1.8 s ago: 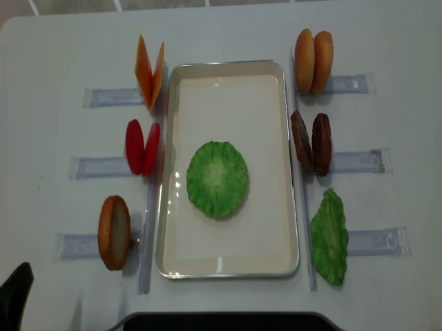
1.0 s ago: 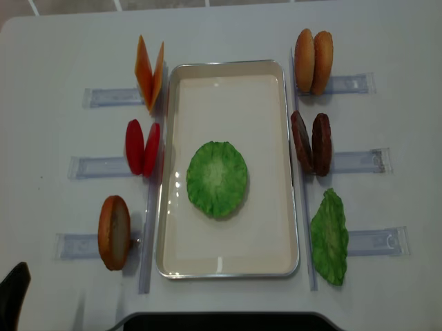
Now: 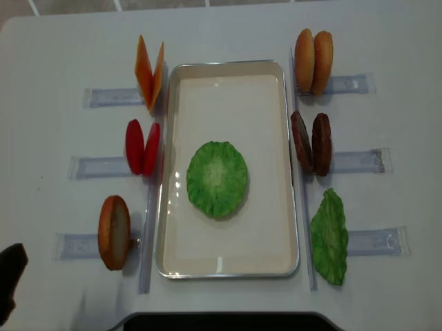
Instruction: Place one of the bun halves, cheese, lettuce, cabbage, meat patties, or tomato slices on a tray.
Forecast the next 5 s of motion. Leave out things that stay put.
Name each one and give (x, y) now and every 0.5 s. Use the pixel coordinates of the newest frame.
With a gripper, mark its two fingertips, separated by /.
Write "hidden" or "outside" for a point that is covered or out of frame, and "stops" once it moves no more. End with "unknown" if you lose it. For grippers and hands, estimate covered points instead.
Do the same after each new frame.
red tomato slice: (151, 150) (151, 150) (151, 150) (151, 150) (151, 150) (151, 150) (151, 150) (147, 150) (166, 146) (189, 145) (223, 135)
black robot gripper: (0, 248)/(20, 244) (20, 200)/(43, 194) (39, 152)/(67, 144) (67, 114)/(98, 105) (128, 125)/(161, 118) (137, 133)/(168, 126) (142, 150)/(172, 146) (144, 149)/(152, 150) (163, 146)/(170, 146) (185, 146)/(192, 146) (219, 139)/(225, 136)

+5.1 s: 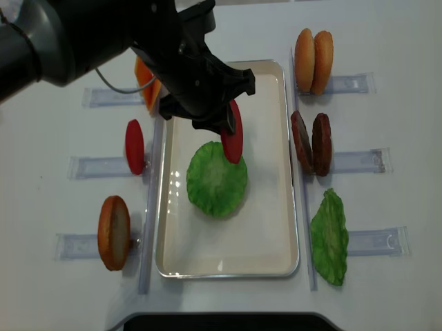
red tomato slice: (231, 131) (226, 143) (220, 145) (224, 158) (225, 162) (225, 163) (220, 169) (215, 176) (212, 179) stops
black robot gripper: (227, 136)/(233, 132) (221, 147)/(227, 143) (213, 150)/(220, 146) (218, 163)/(224, 159) (220, 167)/(226, 162) (219, 168)/(225, 164) (201, 171)/(217, 167) (183, 174)/(209, 170) (167, 153)/(200, 149) (153, 93)/(190, 91) (60, 73)/(99, 68)

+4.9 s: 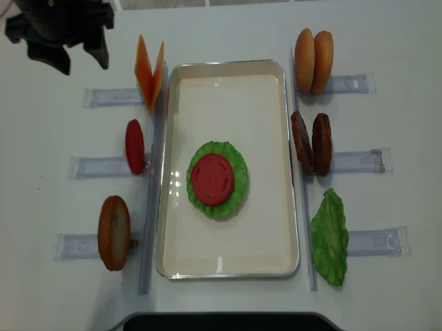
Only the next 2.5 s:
black robot gripper: (68, 74)/(106, 68) (22, 71)/(63, 71) (9, 171)/(41, 167) (0, 248)/(33, 245) (0, 264)/(26, 262) (0, 269)/(19, 265)

